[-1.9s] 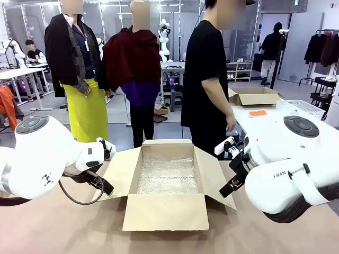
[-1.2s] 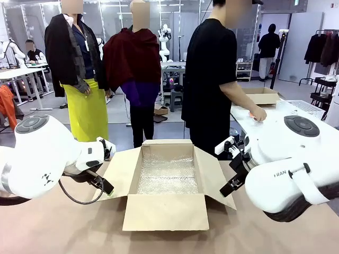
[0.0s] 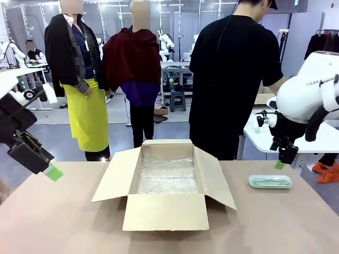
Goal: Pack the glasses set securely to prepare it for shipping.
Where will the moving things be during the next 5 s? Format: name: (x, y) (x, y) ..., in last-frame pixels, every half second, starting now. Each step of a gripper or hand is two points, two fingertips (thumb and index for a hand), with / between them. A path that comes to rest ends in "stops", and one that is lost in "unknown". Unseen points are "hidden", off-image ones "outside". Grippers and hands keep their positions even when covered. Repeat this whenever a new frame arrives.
clear case with green glasses: (270, 182) (270, 182) (270, 182) (270, 182) (270, 182) (270, 182) (270, 181) (268, 176) (261, 163) (254, 151) (216, 152)
clear case with pink glasses: hidden hidden hidden (238, 93) (233, 92) (236, 93) (242, 92) (246, 92) hidden hidden hidden
hand on the left: outside outside outside (234, 93)/(234, 96) (231, 98)/(229, 103) (235, 98)/(232, 103) (241, 97)/(239, 103) (245, 97)/(244, 104) outside outside outside
hand on the right: outside outside outside (238, 91)/(247, 94) (235, 90)/(241, 92) (238, 91)/(244, 94) (242, 88)/(248, 93) (244, 86)/(249, 93) outside outside outside
robot's right gripper: (273, 152)/(277, 168) (273, 152)/(277, 168) (269, 161)/(274, 173) (267, 168)/(272, 178) (267, 173)/(272, 183) (266, 177)/(271, 188) (264, 181)/(268, 190) (265, 183)/(267, 188) (266, 168)/(270, 176) (254, 152)/(257, 158) (204, 150)/(206, 156)

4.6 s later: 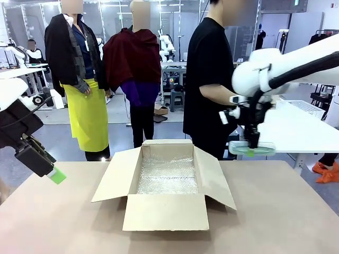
clear case with green glasses: (252, 148) (207, 152) (178, 158) (175, 165) (176, 168) stops
hand on the left: outside outside (253, 111)/(251, 113) outside (248, 162)/(246, 169) outside outside outside outside (250, 125)/(253, 130) (250, 119)/(248, 124)
hand on the right: outside outside outside outside (241, 102)/(244, 106) (240, 101)/(244, 106) (239, 100)/(243, 105) (233, 97)/(236, 103) outside (237, 104)/(239, 110) (240, 106)/(243, 110)
robot's right gripper: (245, 150)/(247, 156) (196, 152)/(197, 158) (171, 161)/(172, 168) (172, 166)/(174, 173) (171, 165)/(173, 175) (170, 163)/(172, 172) (171, 163)/(173, 173) (171, 163)/(173, 173) (172, 142)/(172, 151) (190, 117)/(186, 124) (231, 114)/(222, 119)

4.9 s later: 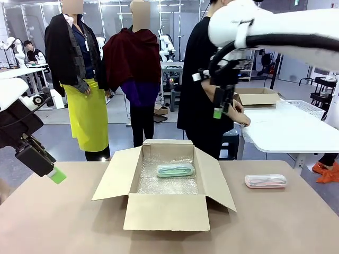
bubble wrap sheet: (254, 125) (250, 120) (244, 120) (249, 120) (254, 121) (259, 122) (259, 125) (257, 124) (256, 122) (254, 119) (256, 112)
hand on the left: (249, 121)/(247, 126) (252, 110)/(251, 115) (247, 122)/(246, 128) (261, 122)/(261, 126) (275, 121)/(275, 125) (285, 127)/(285, 131) (287, 135)/(285, 140) (275, 135)/(272, 140) (270, 123)/(268, 127) outside outside
hand on the right: (239, 107)/(243, 112) (241, 101)/(245, 104) (245, 102)/(250, 102) (253, 103)/(258, 104) (260, 105)/(266, 106) (265, 108)/(271, 110) outside outside (253, 99)/(260, 100) outside outside
robot's right gripper: (223, 113)/(215, 118) (269, 130)/(256, 134) (308, 145)/(287, 147) (308, 149)/(287, 152) (309, 148)/(287, 150) (306, 148)/(286, 151) (285, 142)/(283, 158) (273, 139)/(282, 154) (271, 142)/(280, 157) (263, 159)/(272, 173) (261, 169)/(270, 183)

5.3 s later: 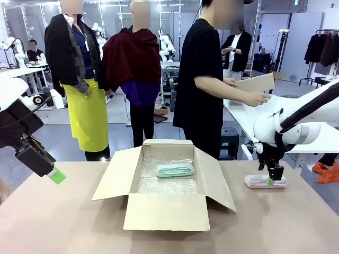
clear case with pink glasses: (266, 181) (266, 181) (265, 180) (269, 165) (265, 144) (233, 143) (194, 147) (186, 160) (178, 173) (173, 183) (174, 188)
open cardboard box: (253, 86) (252, 97) (256, 108) (258, 110) (261, 111) (261, 111) (261, 111) hidden hidden hidden hidden
bubble wrap sheet: (256, 107) (276, 89) (270, 86) (263, 80) (256, 81) (257, 93) (258, 106) hidden hidden hidden hidden
hand on the left: (269, 96)/(270, 98) (269, 74)/(271, 77) (264, 65)/(266, 67) (262, 58)/(265, 58) (262, 55)/(265, 55) (268, 74)/(272, 75) (275, 98)/(280, 101) outside outside outside outside
hand on the right: (233, 84)/(238, 85) (229, 90)/(233, 92) (235, 98)/(240, 97) (239, 97)/(244, 99) (240, 92)/(246, 90) (246, 91)/(252, 90) (253, 92)/(259, 93) outside outside outside outside
robot's right gripper: (261, 172)/(269, 185) (260, 177)/(268, 189) (260, 181)/(265, 188) (263, 168)/(268, 176) (263, 143)/(268, 150) (228, 138)/(230, 145) (191, 148)/(192, 155) (176, 158)/(176, 165) (171, 171)/(170, 178) (173, 184)/(171, 191) (173, 182)/(170, 191)

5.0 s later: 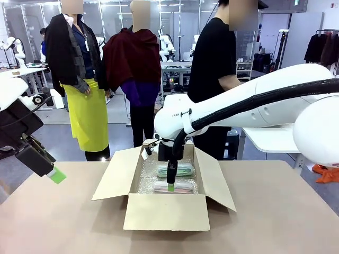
hand on the left: outside outside outside (224, 138)/(219, 143) (229, 132)/(225, 137) (223, 136)/(217, 140) outside outside (226, 136)/(219, 139) stops
robot's left gripper: (62, 180)/(54, 164) (62, 180)/(54, 164) (62, 180)/(54, 164) (62, 180)/(54, 164) (62, 179)/(53, 163) (71, 144)/(59, 145) (81, 130)/(73, 143) (88, 138)/(81, 152) (91, 137)/(84, 151) (91, 139)/(84, 152) (85, 148)/(79, 162)
robot's right gripper: (173, 182)/(170, 191) (175, 179)/(173, 190) (174, 179)/(172, 190) (174, 179)/(172, 190) (174, 179)/(172, 189) (181, 159)/(181, 170) (200, 148)/(201, 160) (245, 151)/(241, 164) (273, 160)/(265, 170) (268, 160)/(261, 171) (269, 159)/(261, 171)

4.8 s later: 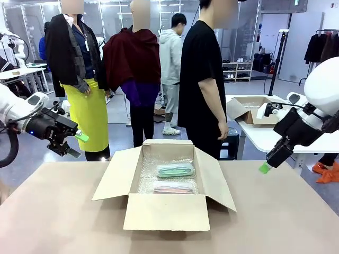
clear case with green glasses: (175, 170) (175, 170) (175, 170) (175, 170) (175, 170) (175, 170) (175, 170) (165, 168) (156, 167) (132, 168) (107, 169)
clear case with pink glasses: (174, 188) (174, 188) (174, 188) (174, 188) (174, 188) (174, 188) (174, 188) (164, 186) (154, 184) (128, 185) (99, 186)
open cardboard box: (167, 179) (167, 179) (167, 179) (167, 179) (167, 179) (167, 179) (167, 179) (156, 177) (146, 175) (118, 177) (88, 179)
hand on the left: (226, 136)/(219, 140) (226, 136)/(219, 140) (226, 136)/(219, 140) (226, 136)/(219, 140) (226, 136)/(219, 140) (227, 135)/(220, 139) (227, 134)/(220, 138) (228, 134)/(221, 138) (229, 134)/(221, 139) (235, 131)/(229, 136) (242, 123)/(238, 128)
robot's left gripper: (87, 142)/(80, 156) (88, 153)/(84, 169) (98, 160)/(95, 177) (104, 167)/(102, 184) (107, 166)/(107, 184) (115, 173)/(116, 174) (115, 172)/(115, 174) (114, 172)/(114, 173) (99, 169)/(99, 170) (68, 171)/(68, 172) (34, 168)/(35, 169)

